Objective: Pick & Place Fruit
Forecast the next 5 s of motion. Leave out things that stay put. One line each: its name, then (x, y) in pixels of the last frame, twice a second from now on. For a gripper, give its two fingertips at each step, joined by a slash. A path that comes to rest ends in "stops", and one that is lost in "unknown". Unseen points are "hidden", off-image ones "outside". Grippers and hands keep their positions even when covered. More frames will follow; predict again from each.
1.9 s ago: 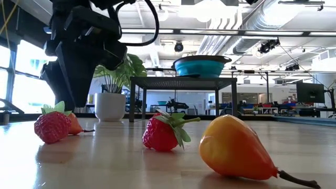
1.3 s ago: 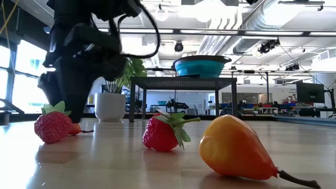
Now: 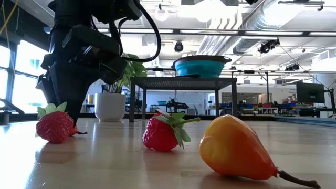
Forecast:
orange pear: (65, 125) (61, 125) (60, 124) (78, 121) (92, 110) (123, 67) (151, 24) (161, 8) (166, 15) (171, 21) (173, 26)
robot's left gripper: (62, 130)/(69, 127) (59, 130)/(65, 128) (59, 129)/(65, 127) (77, 126)/(83, 124) (90, 122)/(97, 118) (122, 78)/(128, 71) (150, 30)/(155, 20) (160, 13)/(165, 5) (170, 18)/(175, 12) (172, 28)/(176, 23) (171, 31)/(175, 25)

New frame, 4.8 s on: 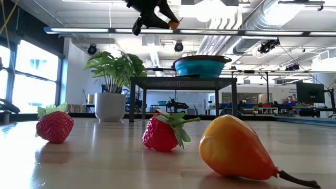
orange pear: (174, 25) (172, 28) (178, 36) (188, 43) (189, 49) (189, 51) hidden hidden hidden hidden hidden
robot's left gripper: (172, 29)/(177, 23) (169, 32)/(174, 27) (176, 38)/(181, 34) (186, 44)/(191, 41) (186, 52)/(191, 49) (185, 52)/(192, 48) (182, 57)/(192, 51) (185, 31)/(192, 25) outside outside outside

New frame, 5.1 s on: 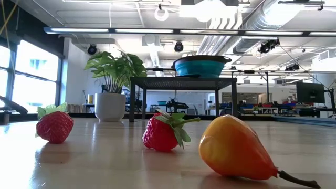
red strawberry with green stem: (165, 132) (165, 132) (165, 132) (165, 132) (165, 132) (165, 132) (165, 132) (165, 132) (140, 131) stops
robot's right gripper: outside outside outside outside outside (171, 16)/(171, 16) (187, 61)/(187, 62) (192, 81)/(176, 92) (200, 131)/(184, 130) (196, 114)/(183, 118) (183, 71)/(177, 85)

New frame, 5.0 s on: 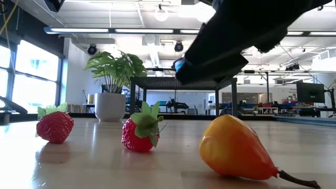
red strawberry with green stem: (141, 131) (141, 131) (141, 131) (141, 131) (141, 131) (141, 131) (141, 131) (139, 124) (131, 91) (124, 64) hidden
robot's right gripper: (183, 71)/(177, 85) (169, 52)/(169, 70) outside (162, 57)/(162, 57) (160, 102)/(173, 113) (154, 121)/(178, 133) (150, 129)/(172, 135) (157, 145)/(166, 146) (158, 144)/(159, 144) (144, 54)/(144, 54) outside

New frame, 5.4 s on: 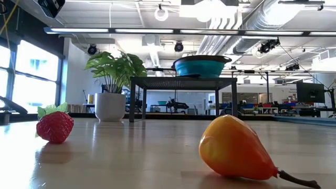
red strawberry with green stem: hidden hidden (180, 10) (192, 33) (198, 51) (198, 57) hidden hidden hidden hidden hidden
robot's left gripper: outside outside outside outside outside outside outside (92, 0)/(92, 0) outside outside outside
robot's right gripper: outside outside (182, 6)/(182, 6) (200, 37)/(200, 38) (206, 51)/(206, 51) (205, 59)/(205, 59) (202, 56)/(205, 57) (199, 24)/(203, 27) outside/(196, 4) outside outside

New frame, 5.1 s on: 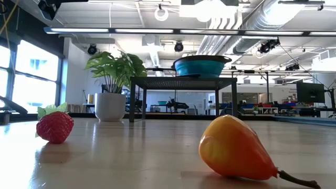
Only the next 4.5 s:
robot's left gripper: outside outside outside outside outside outside outside (85, 1)/(85, 1) (84, 4)/(84, 4) (84, 5)/(84, 5)
robot's right gripper: outside outside outside outside outside outside outside/(207, 50) (243, 93)/(214, 113) (243, 166)/(213, 154) (238, 164)/(212, 152)

